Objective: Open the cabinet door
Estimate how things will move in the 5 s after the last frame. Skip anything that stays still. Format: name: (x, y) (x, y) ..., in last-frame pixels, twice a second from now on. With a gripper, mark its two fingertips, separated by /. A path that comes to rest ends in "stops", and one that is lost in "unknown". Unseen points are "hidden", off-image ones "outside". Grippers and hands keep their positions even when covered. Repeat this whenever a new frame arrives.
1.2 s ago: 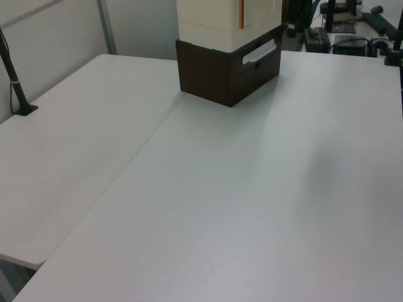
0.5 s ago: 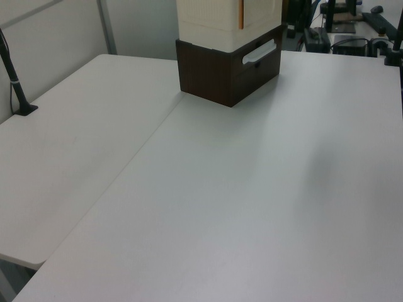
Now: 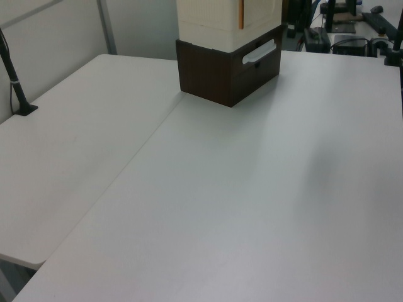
gripper: (301, 26)/(292, 36) (299, 26)/(292, 37) (294, 12)/(285, 22) (278, 6)/(271, 12) (265, 3)/(256, 8) outside/(249, 1) outside outside outside/(239, 1) outside/(241, 0) (247, 1)/(245, 2)

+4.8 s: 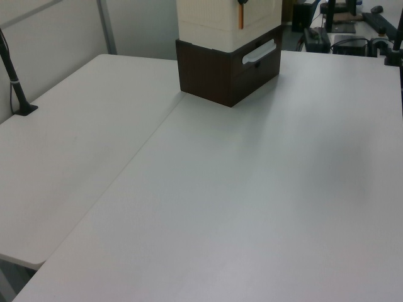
cream cabinet door with orange handle: (259, 13) (261, 15) (266, 15) (281, 16) (295, 14) (306, 12) (311, 11) stops
gripper: outside/(241, 1) (253, 2)/(250, 4) (266, 5)/(263, 7) (295, 8)/(290, 12) outside/(318, 8) outside outside outside outside (310, 12)/(300, 19) (299, 34)/(290, 43)

